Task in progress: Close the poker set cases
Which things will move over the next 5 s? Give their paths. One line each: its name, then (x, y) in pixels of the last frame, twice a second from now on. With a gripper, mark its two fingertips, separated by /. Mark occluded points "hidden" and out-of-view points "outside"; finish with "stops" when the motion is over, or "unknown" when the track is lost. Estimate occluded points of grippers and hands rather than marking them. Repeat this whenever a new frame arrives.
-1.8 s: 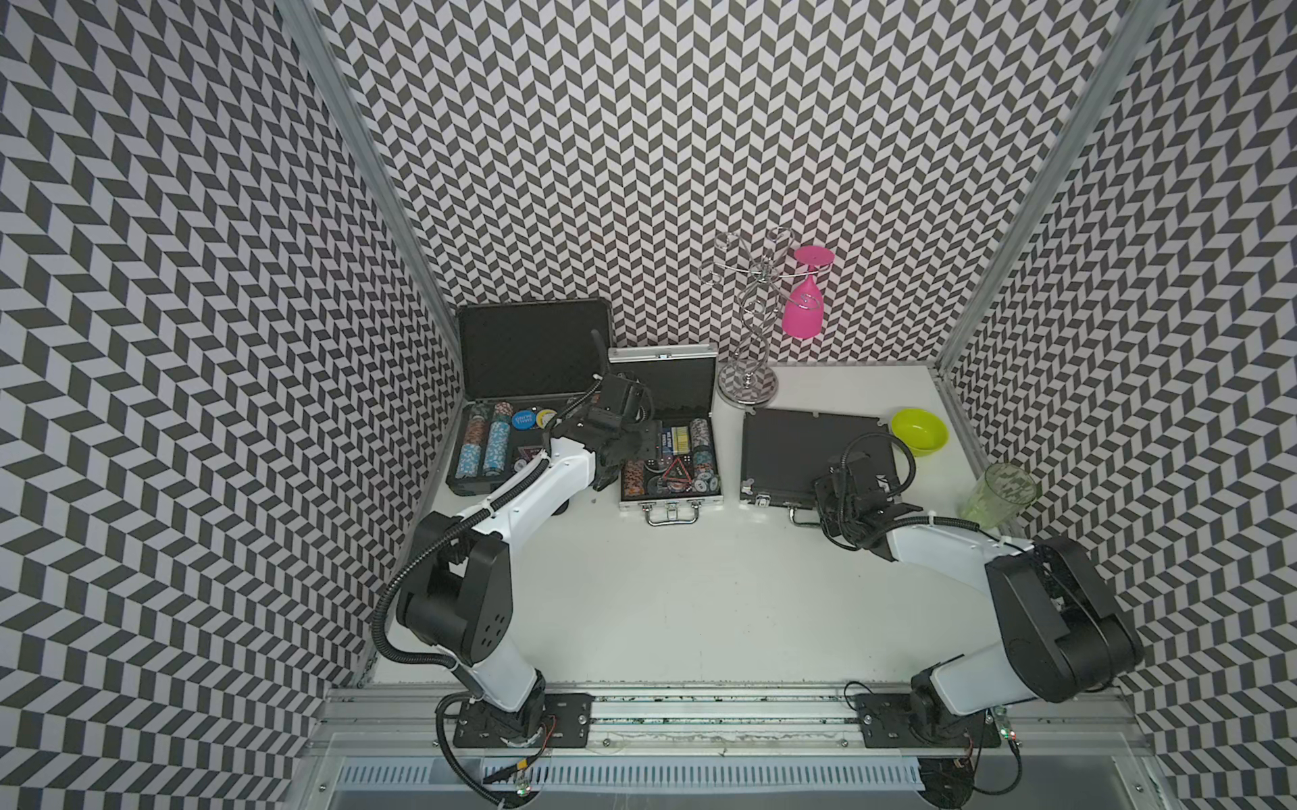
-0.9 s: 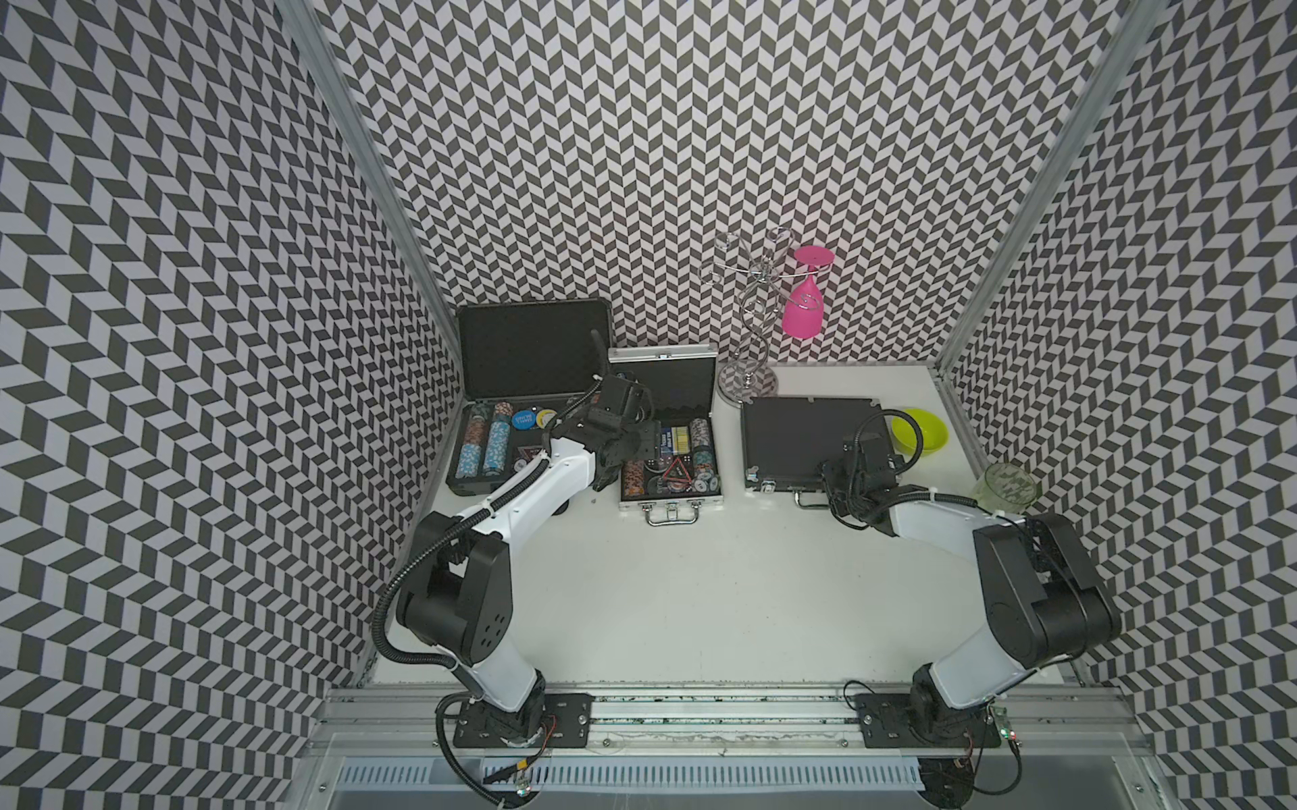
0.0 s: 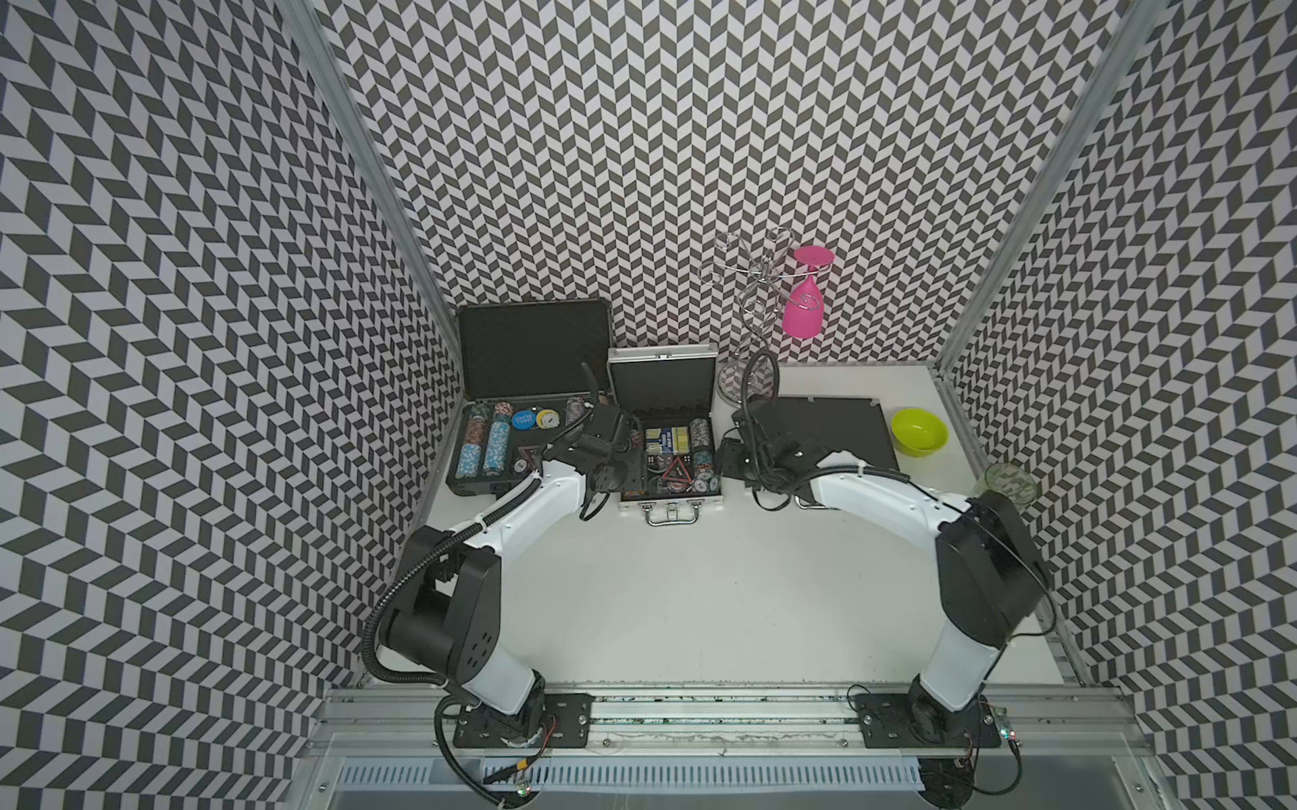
silver poker case: (667, 431) (667, 431) (667, 431) (670, 436) (687, 457) (692, 474) (693, 482) (693, 485) (693, 504) stops
robot's left gripper: (608, 473)/(641, 470) (598, 464)/(631, 461) (598, 463)/(631, 459) (594, 459)/(628, 455) (585, 457)/(618, 451) (578, 439)/(611, 432) (589, 389)/(620, 380) (614, 391)/(641, 385) (615, 435)/(641, 430) (636, 466)/(664, 465) (650, 494)/(674, 496)
robot's right gripper: (719, 454)/(741, 458) (714, 456)/(726, 457) (717, 467)/(725, 468) (717, 470)/(719, 470) (737, 495)/(739, 495) (743, 516)/(749, 516) (740, 503)/(765, 502) (767, 499)/(793, 503) (755, 538)/(775, 549) (755, 541)/(775, 553) (742, 528)/(765, 540)

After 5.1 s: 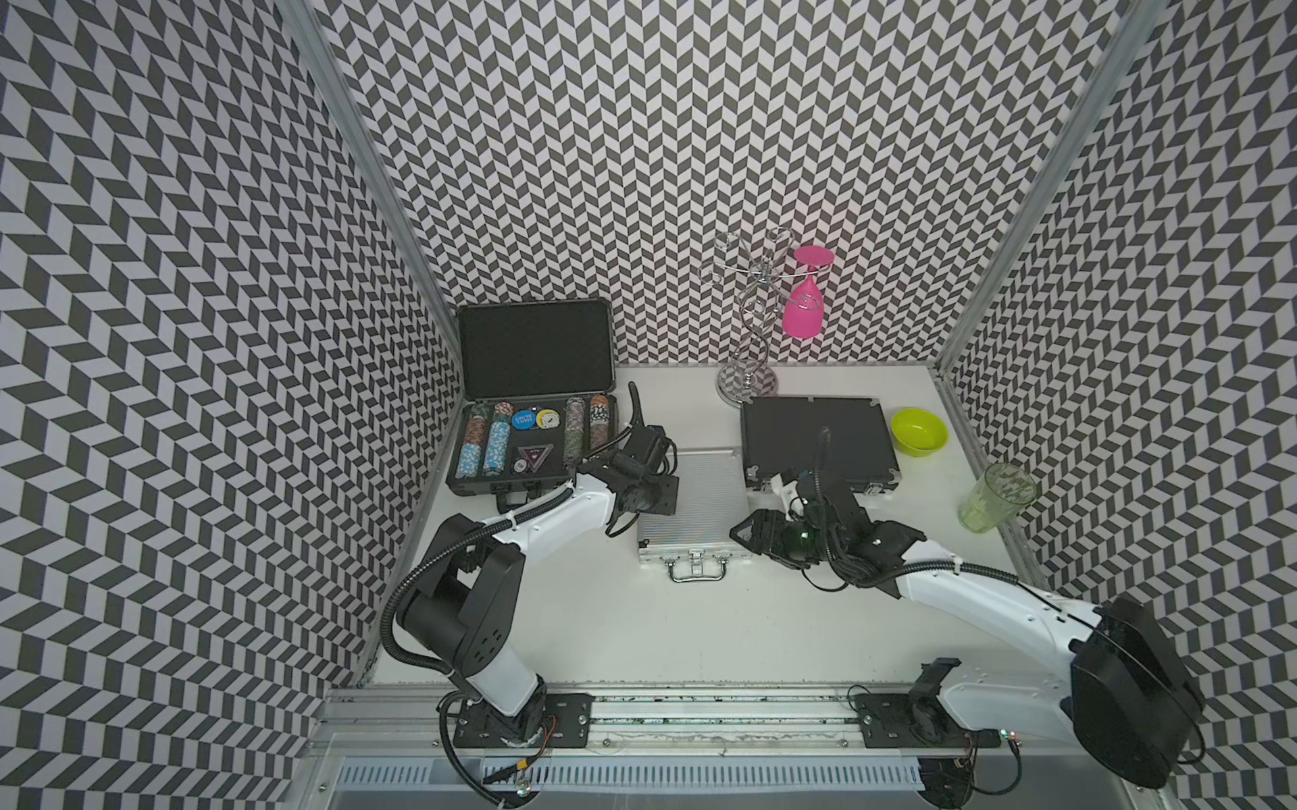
robot's left gripper: (650, 494)/(674, 496) (650, 494)/(673, 495) (663, 514)/(677, 516) (684, 522)/(688, 523) stops
robot's right gripper: (730, 535)/(753, 545) (685, 565)/(710, 571) (688, 564)/(711, 570) (686, 566)/(709, 573) (677, 564)/(701, 573) (674, 560)/(695, 572) (677, 561)/(694, 573) (674, 552)/(690, 565) (676, 550)/(692, 563) (676, 543)/(691, 556) (679, 539)/(694, 552)

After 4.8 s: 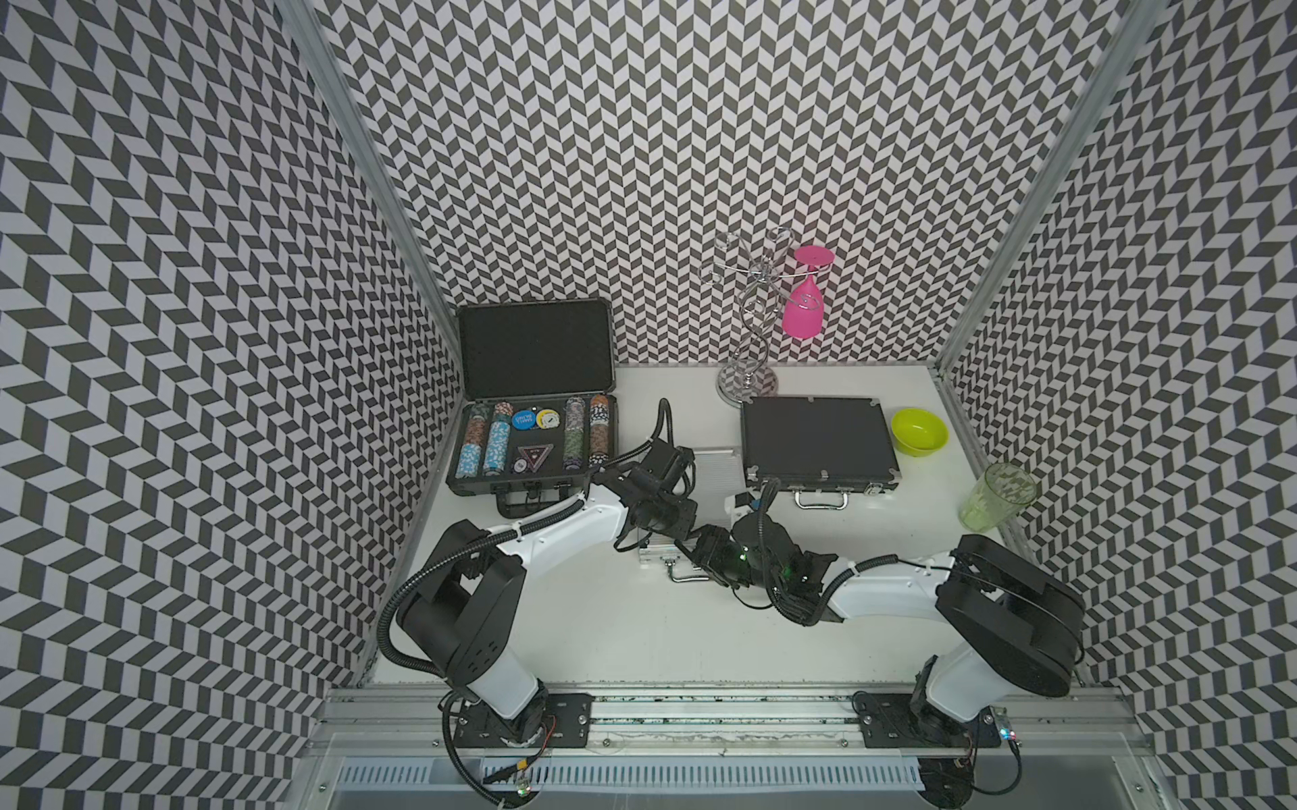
robot's right gripper: (677, 538)/(692, 551) (688, 542)/(703, 551) (683, 549)/(701, 569) stops

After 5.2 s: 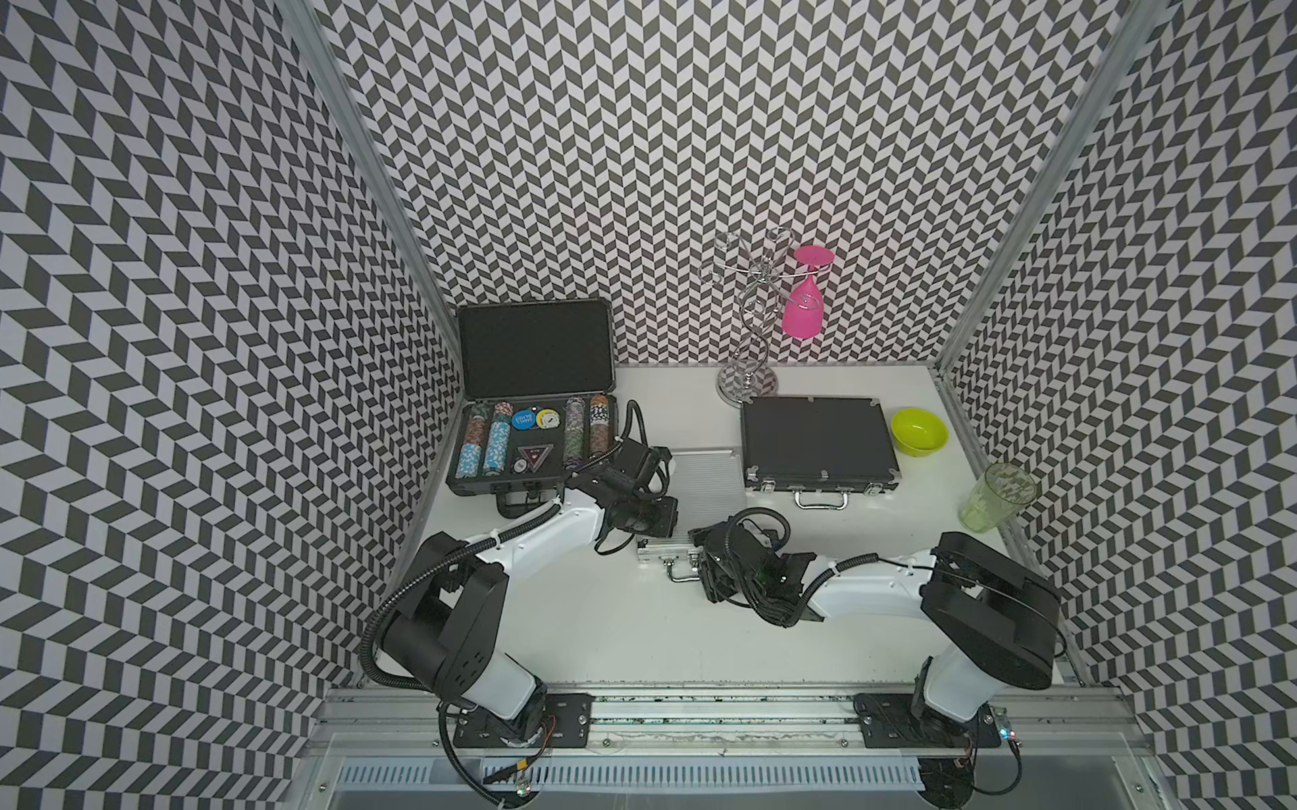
robot's left gripper: (669, 524)/(674, 524) (669, 524)/(674, 524) (669, 524)/(674, 524) (669, 524)/(674, 524) (669, 524)/(674, 524) (653, 521)/(658, 521) (647, 520)/(652, 520) stops

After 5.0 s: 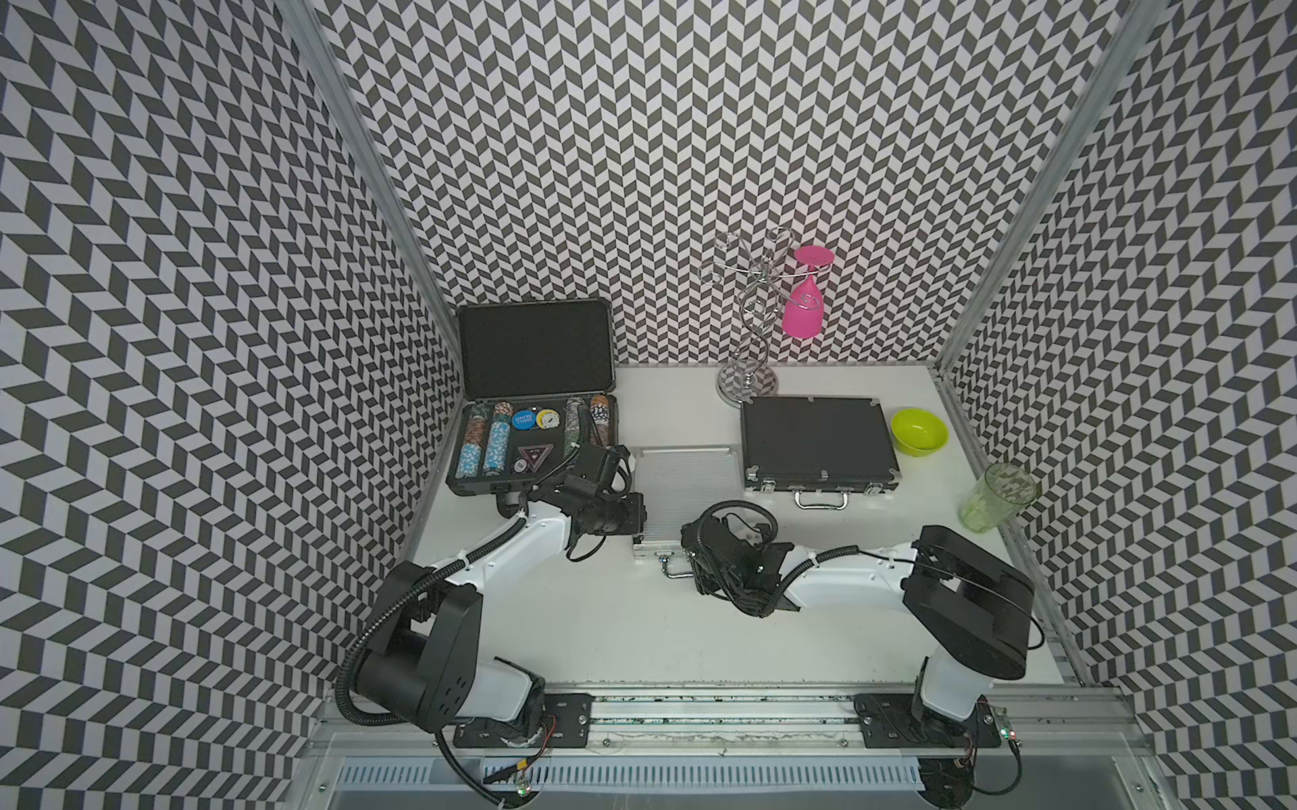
silver poker case: (689, 504) (689, 504) (688, 503) (683, 498) (683, 498) (683, 498) (683, 496) (683, 486) (685, 462) (691, 437) (691, 425)
robot's left gripper: (642, 518)/(647, 518) (640, 518)/(645, 518) (640, 518)/(645, 518) (640, 515)/(646, 515) (632, 513)/(650, 512) (620, 518)/(643, 515) (630, 518)/(644, 516) (632, 509)/(642, 507) (638, 479)/(648, 476) (644, 452)/(653, 450) (644, 438)/(654, 436)
robot's right gripper: (687, 526)/(696, 561) (681, 524)/(693, 560) (680, 523)/(692, 557) (675, 520)/(687, 551) (683, 502)/(710, 527) (714, 488)/(750, 493) (715, 517)/(735, 519) (717, 498)/(733, 500) (718, 467)/(734, 470) (720, 444)/(736, 448) (719, 432)/(735, 435)

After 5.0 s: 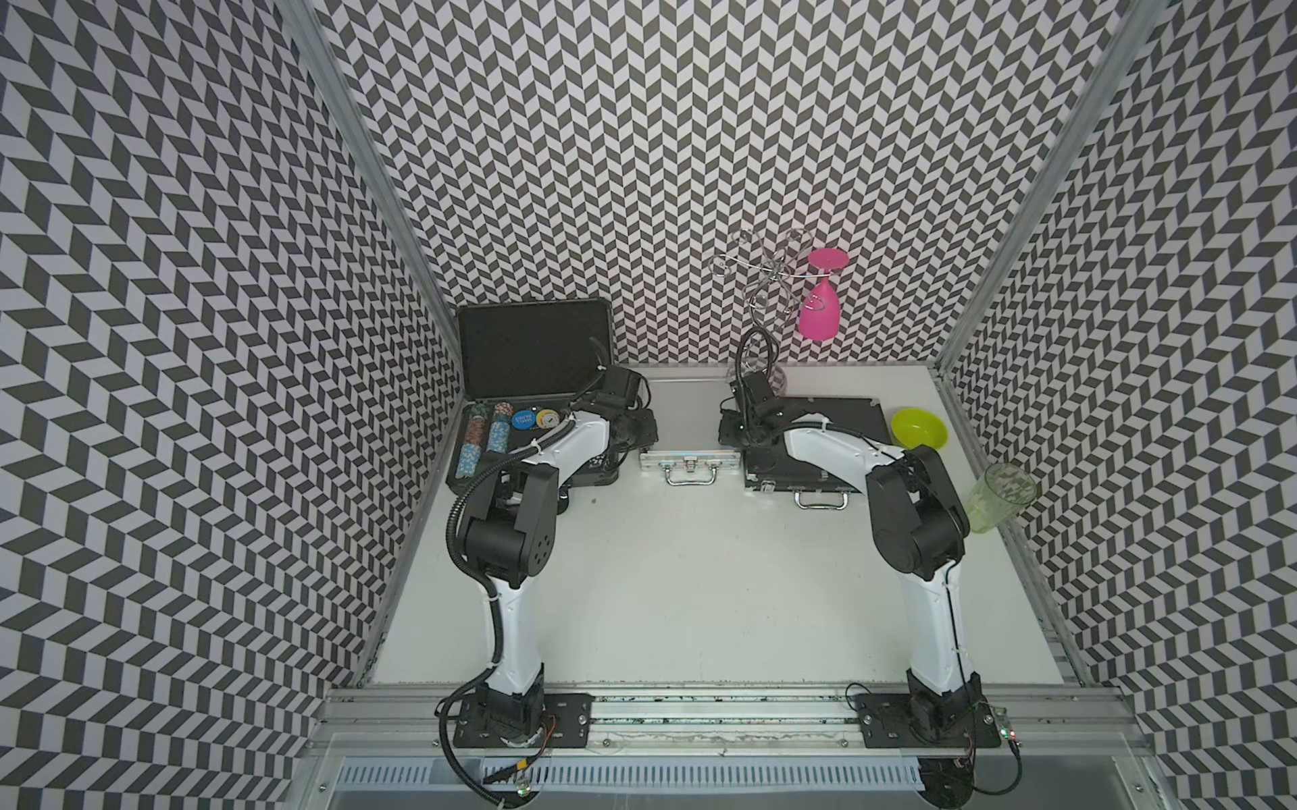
robot's left gripper: (644, 438)/(654, 436) (643, 442)/(651, 439) (637, 449)/(653, 446) (587, 443)/(613, 435) (477, 481)/(498, 458) (494, 476)/(517, 454) (507, 475)/(532, 456) stops
robot's right gripper: (719, 432)/(735, 435) (716, 433)/(732, 436) (707, 438)/(730, 442) (705, 437)/(731, 439) (632, 482)/(655, 478) (613, 473)/(630, 473) (608, 473)/(623, 476) (606, 465)/(622, 471) (608, 467)/(618, 471) (612, 465)/(616, 467) (619, 479)/(621, 479)

